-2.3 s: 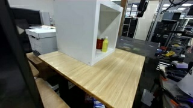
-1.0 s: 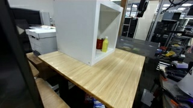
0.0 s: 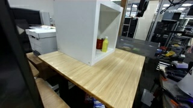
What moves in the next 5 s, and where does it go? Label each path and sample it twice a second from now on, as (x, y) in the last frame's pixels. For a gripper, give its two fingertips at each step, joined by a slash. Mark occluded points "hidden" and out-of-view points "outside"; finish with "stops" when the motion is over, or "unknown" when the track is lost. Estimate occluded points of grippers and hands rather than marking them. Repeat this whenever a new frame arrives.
gripper: (141, 17)/(138, 17) (141, 16)/(137, 16) (140, 16)/(136, 16) (140, 16)/(135, 16) (140, 16)/(134, 16) (141, 17)/(134, 16) (142, 17)/(134, 17) (142, 18)/(134, 18) (141, 21)/(133, 20) (141, 23)/(133, 23) (141, 23)/(133, 23)

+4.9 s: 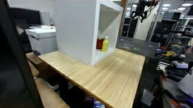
gripper: (141, 23)/(133, 23) (141, 23)/(133, 23) (144, 23)/(136, 24) (148, 26)/(138, 26) (148, 29)/(138, 30) (145, 33)/(136, 33) (143, 36)/(135, 36) (142, 38)/(133, 38) (140, 40)/(132, 40) (139, 42)/(131, 41) (137, 42)/(129, 42)

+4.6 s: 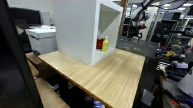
gripper: (138, 42)/(130, 42) (136, 42)/(128, 42) (136, 42)/(128, 42) (136, 43)/(128, 42) (134, 43)/(126, 43) (132, 45)/(125, 44) (132, 45)/(124, 45) (131, 46)/(124, 45) (131, 47)/(124, 46) stops

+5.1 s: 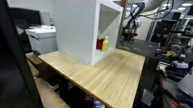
gripper: (130, 47)/(123, 46) (130, 47)/(123, 47) (130, 48)/(123, 47) (130, 49)/(122, 48) (130, 49)/(122, 48) (129, 49)/(124, 48) (127, 49)/(126, 49) (126, 49)/(126, 49) (126, 47)/(124, 47) (128, 47)/(123, 47) (128, 46)/(121, 46)

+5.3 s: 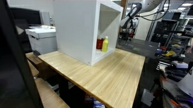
gripper: (127, 46)/(120, 45) (127, 46)/(120, 45) (127, 46)/(120, 45) (126, 46)/(119, 45) (125, 46)/(118, 45) (124, 46)/(118, 45) (123, 46)/(116, 45) (122, 47)/(115, 45) (121, 47)/(114, 44) (120, 46)/(113, 44) (119, 45)/(113, 43)

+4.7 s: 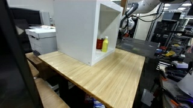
translucent gray plastic bin: (136, 47) (136, 47) (136, 47) (136, 47) (136, 47) (136, 47) (135, 47) (134, 47) (133, 47) (132, 47) (130, 47)
gripper: (119, 46)/(113, 43) (120, 45)/(114, 43) (122, 45)/(116, 43) (122, 46)/(116, 44) (122, 47)/(116, 45) (122, 47)/(116, 45) (120, 47)/(117, 45) (118, 46)/(118, 46) (118, 46)/(118, 46) (117, 46)/(116, 46) (117, 46)/(113, 44)

